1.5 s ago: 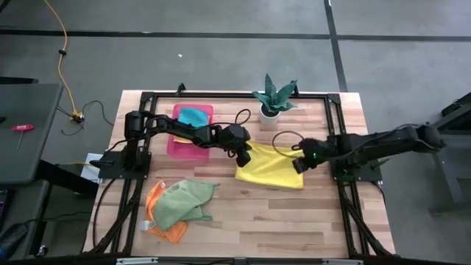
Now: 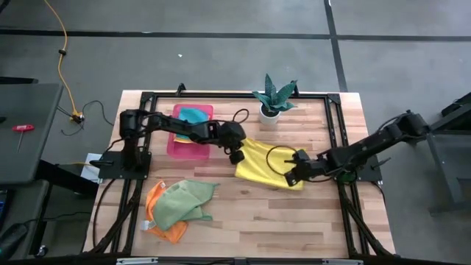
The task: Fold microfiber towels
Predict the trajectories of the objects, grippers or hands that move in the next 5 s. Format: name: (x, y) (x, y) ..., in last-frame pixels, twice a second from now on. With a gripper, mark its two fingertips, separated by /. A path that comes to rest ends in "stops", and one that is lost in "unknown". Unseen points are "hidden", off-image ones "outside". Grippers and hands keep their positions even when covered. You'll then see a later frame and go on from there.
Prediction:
yellow microfiber towel: (269, 165) (269, 165) (269, 165) (269, 165) (269, 164) (269, 164) (275, 164) (282, 164) (287, 163) (281, 164) (274, 164)
robot's left gripper: (243, 145)/(243, 145) (246, 168)/(246, 168) (242, 178)/(242, 178) (243, 168)/(243, 168) (237, 146)/(237, 146) (233, 154)/(233, 154) (226, 145)/(226, 145) (200, 129)/(200, 129) (207, 132)/(207, 132) (212, 134)/(212, 134) (213, 134)/(213, 134)
robot's right gripper: (288, 176)/(288, 176) (299, 163)/(299, 163) (300, 158)/(300, 158) (296, 163)/(296, 163) (302, 169)/(311, 167) (294, 170)/(303, 171) (295, 171)/(299, 171) (306, 167)/(306, 167) (307, 158)/(307, 158) (274, 164)/(274, 164) (264, 165)/(264, 165)

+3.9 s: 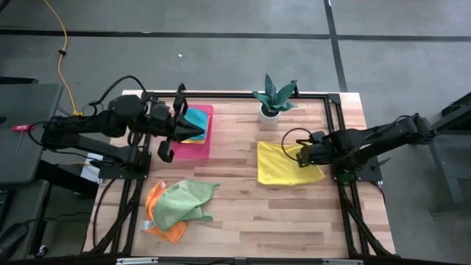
yellow microfiber towel: (288, 163) (282, 164) (276, 164) (272, 164) (271, 164) (270, 164) (270, 164) (270, 164) (270, 164) (277, 165) (290, 164)
robot's left gripper: (205, 131)/(205, 131) (212, 134)/(212, 134) (213, 134)/(213, 134) (213, 134)/(213, 134) (213, 132)/(213, 132) (232, 143)/(232, 143) (258, 164)/(258, 164) (258, 171)/(258, 171) (256, 178)/(256, 178) (258, 177)/(258, 177) (271, 178)/(271, 178)
robot's right gripper: (311, 159)/(311, 159) (279, 163)/(279, 163) (266, 165)/(266, 165) (259, 164)/(260, 164) (263, 154)/(271, 153) (288, 168)/(296, 168) (284, 168)/(291, 168) (280, 170)/(287, 170) (276, 170)/(281, 171) (284, 172)/(285, 172) (308, 166)/(308, 166)

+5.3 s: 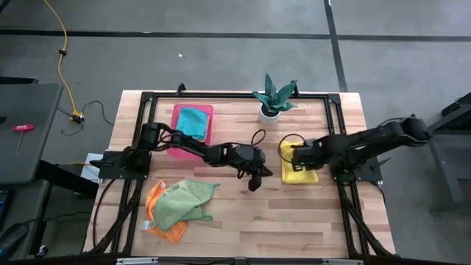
yellow microfiber towel: (299, 163) (286, 161) (280, 163) (266, 163) (251, 163) (253, 175) (257, 180) (272, 176) (299, 191) (295, 189) (292, 187)
robot's left gripper: (272, 176)/(272, 176) (272, 177)/(272, 177) (255, 165)/(255, 165) (236, 142)/(236, 143) (236, 129)/(236, 136) (258, 146)/(252, 160) (258, 149)/(251, 161) (243, 136)/(239, 147) (256, 149)/(251, 161) (255, 156)/(249, 168) (247, 153)/(241, 166)
robot's right gripper: (308, 167)/(308, 167) (295, 165)/(295, 165) (290, 169)/(290, 169) (270, 166)/(270, 166) (257, 158)/(257, 158) (257, 171)/(257, 171) (261, 178)/(261, 178) (277, 173)/(277, 173) (301, 189)/(301, 189) (306, 195)/(306, 195) (298, 191)/(298, 191)

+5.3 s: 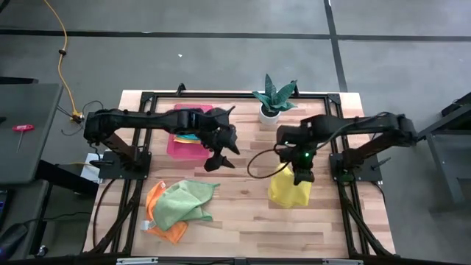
yellow microfiber towel: (290, 186) (282, 186) (271, 188) (268, 190) (264, 190) (260, 187) (259, 181) (262, 178) (266, 182) (268, 186) (266, 189)
robot's left gripper: (239, 155)/(234, 168) (241, 163)/(240, 165) (259, 175)/(259, 175) (268, 180)/(268, 180) (260, 186)/(260, 186) (246, 181)/(246, 181) (232, 173)/(232, 173) (221, 143)/(221, 143) (239, 139)/(238, 146) (267, 159)/(259, 173) (274, 165)/(265, 178)
robot's right gripper: (295, 184)/(295, 184) (283, 184)/(283, 184) (274, 187)/(274, 187) (267, 184)/(267, 184) (261, 178)/(261, 178) (260, 175)/(260, 175) (261, 168)/(261, 168) (267, 161)/(267, 161) (273, 180)/(273, 180) (274, 184)/(274, 184) (271, 185)/(271, 185)

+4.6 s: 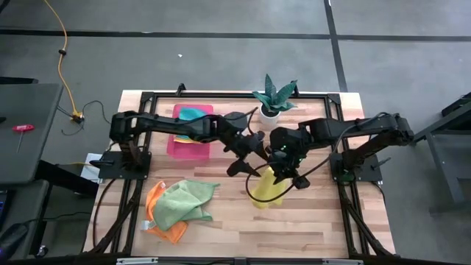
yellow microfiber towel: (268, 187) (265, 189) (261, 185) (258, 185) (255, 184) (255, 182) (256, 176) (252, 167) (237, 151) (217, 132) (196, 112)
robot's left gripper: (269, 162)/(261, 176) (273, 167)/(265, 180) (266, 169)/(256, 178) (263, 174)/(253, 183) (257, 174)/(247, 181) (256, 178)/(245, 184) (253, 173)/(251, 175) (249, 157)/(249, 157) (223, 148)/(223, 148) (201, 108)/(201, 108) (189, 104)/(189, 104)
robot's right gripper: (274, 184)/(274, 184) (269, 183)/(269, 183) (267, 182)/(267, 182) (263, 182)/(263, 182) (261, 177)/(261, 177) (259, 169)/(259, 169) (262, 168)/(262, 168) (266, 162)/(266, 162) (275, 155)/(275, 148) (275, 142)/(275, 133) (274, 138)/(275, 130)

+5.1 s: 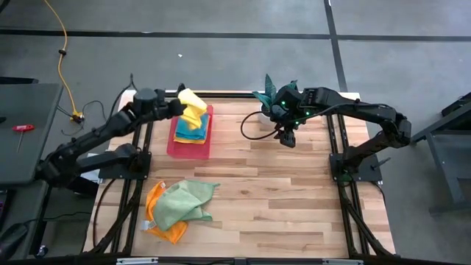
yellow microfiber towel: (192, 108) (193, 116) (194, 122) stops
robot's left gripper: (186, 105)/(186, 105) (187, 116)/(187, 116) (189, 125)/(189, 125) (189, 128)/(193, 127) (189, 128)/(194, 127) (185, 122)/(191, 122) (181, 102)/(188, 105) (193, 110)/(193, 110) (201, 118)/(201, 118) (208, 121)/(208, 121) (190, 113)/(190, 113)
robot's right gripper: (274, 138)/(275, 130) (272, 137)/(273, 129) (269, 135)/(270, 127) (268, 134)/(269, 126) (268, 134)/(269, 126) (267, 133)/(268, 125) (266, 133)/(268, 125) (264, 131)/(265, 123) stops

